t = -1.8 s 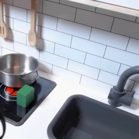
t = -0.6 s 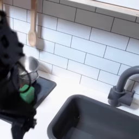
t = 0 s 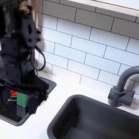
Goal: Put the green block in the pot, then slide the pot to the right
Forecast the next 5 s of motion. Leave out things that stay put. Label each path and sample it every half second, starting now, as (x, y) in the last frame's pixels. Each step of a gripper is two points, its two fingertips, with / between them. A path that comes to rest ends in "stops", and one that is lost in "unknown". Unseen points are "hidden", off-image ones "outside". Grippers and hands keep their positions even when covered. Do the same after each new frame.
green block: (26, 96) (26, 96) (26, 96) (26, 96) (26, 96) (26, 96) (26, 96) (25, 96) (24, 98) (23, 100) (22, 90)
black robot gripper: (3, 104)/(32, 113) (5, 90)/(32, 99) (8, 82)/(32, 89) (13, 83)/(35, 91) (15, 86)/(36, 95) (14, 92)/(36, 100) (14, 96)/(35, 104) (15, 98)/(35, 107) (15, 100)/(33, 107) (16, 101)/(31, 108) (16, 92)/(31, 98)

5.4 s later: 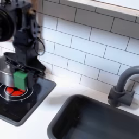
green block: (21, 80) (11, 65) (11, 56) (15, 53) (15, 55) (14, 61) (16, 67) (19, 68) (23, 72) (28, 76) (33, 80)
steel pot: (18, 70) (18, 70) (18, 70) (18, 70) (18, 70) (18, 70) (18, 70) (18, 70) (21, 73) (26, 77) (30, 81)
black robot gripper: (16, 83)/(30, 88) (6, 67)/(20, 71) (5, 59)/(20, 62) (10, 56)/(24, 59) (9, 57)/(23, 61) (7, 57)/(23, 62) (6, 59)/(24, 65) (9, 64)/(26, 71) (15, 72)/(32, 78) (19, 77)/(37, 83) (24, 80)/(42, 87)

